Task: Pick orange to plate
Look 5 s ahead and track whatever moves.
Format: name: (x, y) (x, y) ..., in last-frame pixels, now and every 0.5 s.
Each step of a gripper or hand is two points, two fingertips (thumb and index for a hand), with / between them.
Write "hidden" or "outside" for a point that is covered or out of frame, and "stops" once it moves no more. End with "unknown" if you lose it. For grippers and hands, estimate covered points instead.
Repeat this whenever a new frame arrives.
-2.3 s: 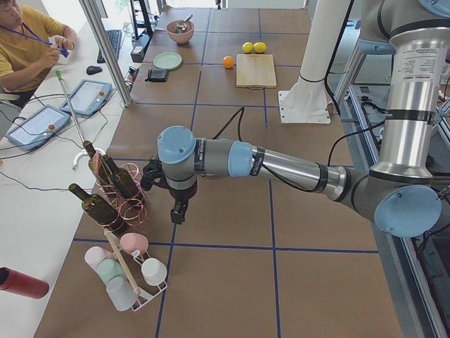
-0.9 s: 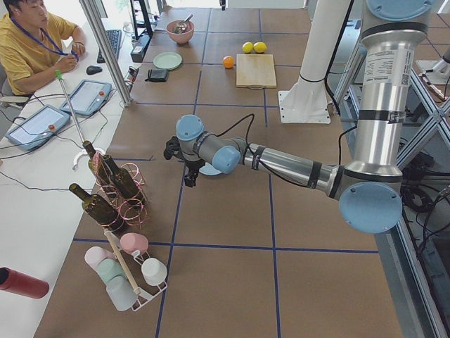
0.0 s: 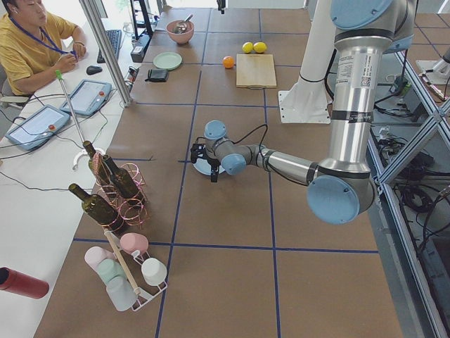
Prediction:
light blue plate: (210, 163) (211, 162) (213, 161) (216, 140) (220, 109) (222, 102) stops
robot's left gripper: (215, 181)/(217, 165) (215, 181)/(217, 169) (216, 171)/(216, 170) (212, 134)/(212, 133) (220, 111)/(220, 111) (225, 113)/(225, 112) (225, 113)/(225, 108) (218, 110)/(218, 96) stops
robot's right gripper: (225, 14)/(222, 10) (225, 14)/(222, 11) (225, 14)/(222, 11) (225, 13)/(222, 10) (225, 13)/(222, 11) (225, 13)/(222, 11) (223, 15)/(220, 13) (220, 29)/(219, 26) (225, 54)/(225, 47) (228, 62)/(228, 55) (228, 63)/(229, 56)

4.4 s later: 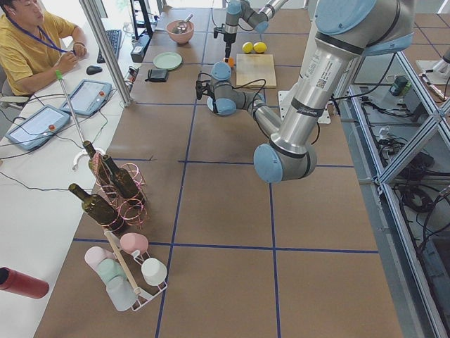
robot's right gripper: (227, 61)/(228, 54) (228, 63)/(229, 56) (229, 65)/(230, 57) (229, 66)/(230, 59) (227, 68)/(228, 62) (228, 86)/(230, 80) (226, 99)/(229, 93) (223, 101)/(226, 95) stops

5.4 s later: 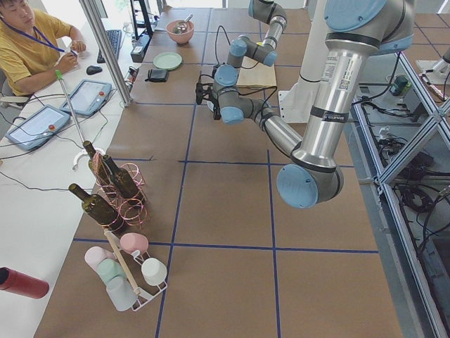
hand on the right: (71, 48)/(75, 52) (62, 38)/(63, 39) (54, 28)/(52, 26) (46, 19)/(41, 15) (41, 22)/(36, 17) (36, 24)/(31, 19) stops
robot's left gripper: (215, 117)/(216, 101) (212, 133)/(214, 117) (197, 170)/(206, 155) (182, 211)/(196, 194) (193, 224)/(204, 201) (200, 236)/(210, 212) (192, 228)/(203, 205) (182, 220)/(195, 198) (185, 223)/(195, 200) stops
robot's right gripper: (225, 98)/(228, 91) (225, 66)/(228, 61) (218, 34)/(219, 29) (220, 13)/(218, 8) (224, 6)/(222, 1) (225, 6)/(223, 2) (225, 9)/(223, 4) (225, 13)/(223, 8) stops

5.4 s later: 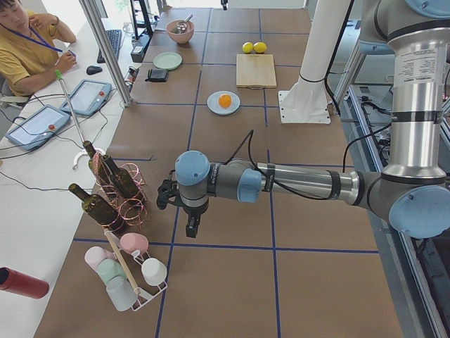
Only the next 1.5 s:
hand on the right: (34, 23)/(30, 18) (41, 28)/(36, 26) (54, 36)/(54, 37) (70, 45)/(74, 48)
robot's left gripper: (194, 232)/(200, 208) (196, 229)/(202, 205) (196, 219)/(203, 195) (196, 223)/(202, 199)

